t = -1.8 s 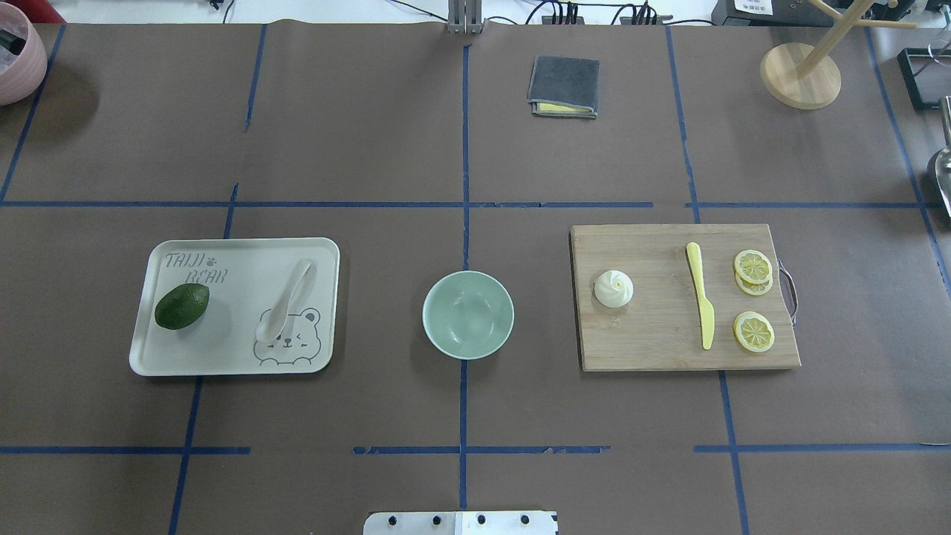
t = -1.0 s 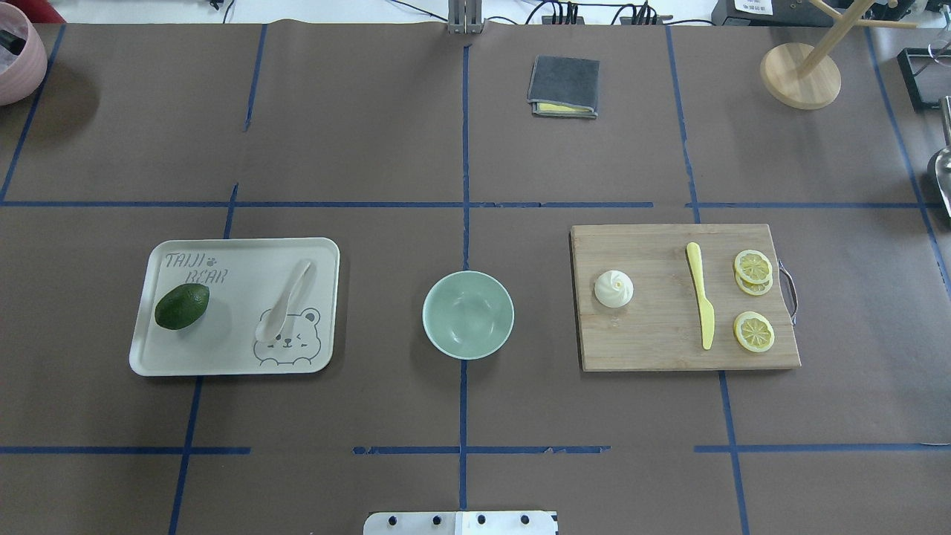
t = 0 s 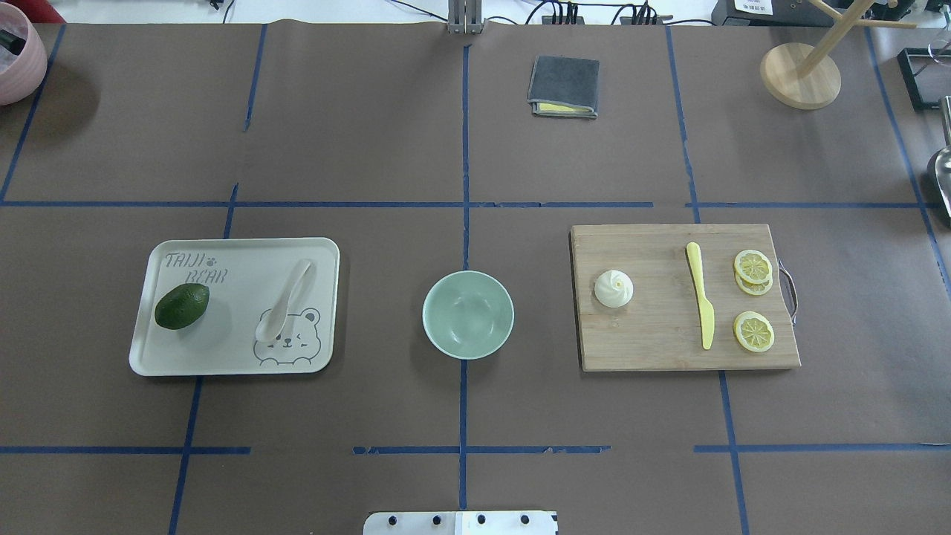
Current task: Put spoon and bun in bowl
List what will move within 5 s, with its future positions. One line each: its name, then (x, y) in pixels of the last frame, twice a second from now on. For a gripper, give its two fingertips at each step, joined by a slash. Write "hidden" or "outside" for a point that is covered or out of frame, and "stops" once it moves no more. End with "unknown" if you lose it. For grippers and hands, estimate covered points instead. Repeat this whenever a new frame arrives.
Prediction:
white ceramic spoon: (284, 303) (284, 303) (284, 303) (284, 303) (284, 303) (284, 303) (283, 302) (319, 287) (392, 274) (435, 293) (460, 303)
robot's left gripper: outside outside (140, 165)/(186, 192) (223, 239)/(273, 254) (263, 274)/(309, 285) (284, 279)/(312, 285) (296, 282)/(300, 283) (313, 269)/(316, 270) (406, 238)/(409, 237) (448, 265)/(452, 262) (427, 276)/(461, 262)

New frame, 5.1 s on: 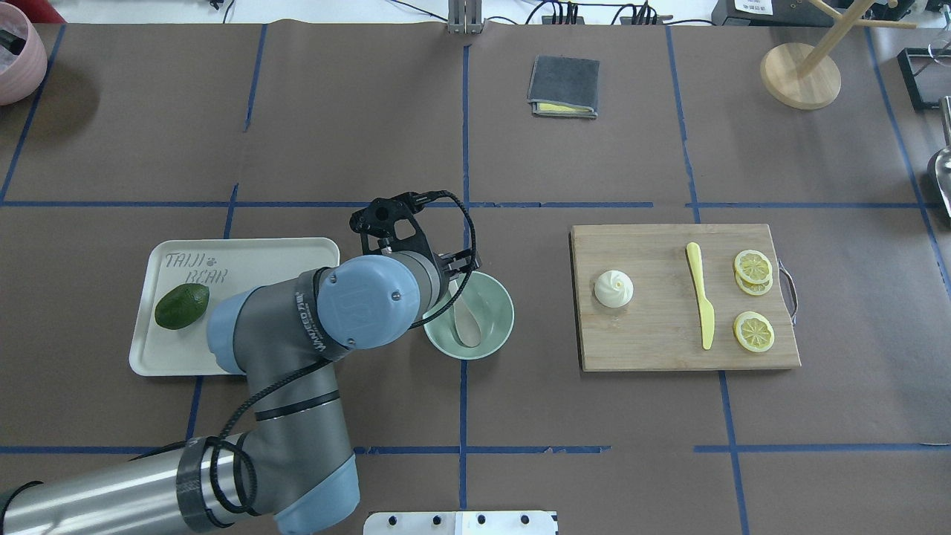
white steamed bun: (614, 288) (614, 288) (614, 288) (614, 288) (614, 288) (614, 288) (611, 287) (599, 284) (588, 280) hidden hidden
robot's left gripper: (419, 276)/(460, 262) (319, 211)/(378, 221) (106, 105)/(160, 140) outside outside stops
robot's right gripper: outside outside outside (894, 173)/(944, 158) (753, 197)/(807, 185) (633, 256)/(687, 244) (591, 296)/(642, 283) (595, 299)/(623, 292) (590, 292)/(598, 290) (506, 294)/(512, 293) (467, 320)/(490, 316)

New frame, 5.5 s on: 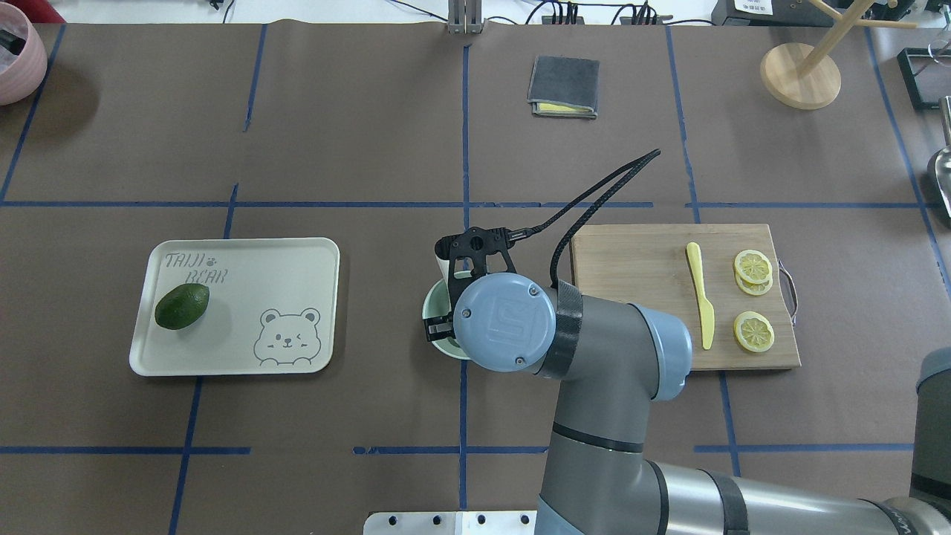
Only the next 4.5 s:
robot's right gripper: (448, 324)/(506, 314) (494, 259)/(556, 246) (649, 165)/(706, 142) (846, 132)/(895, 101) outside outside outside stops

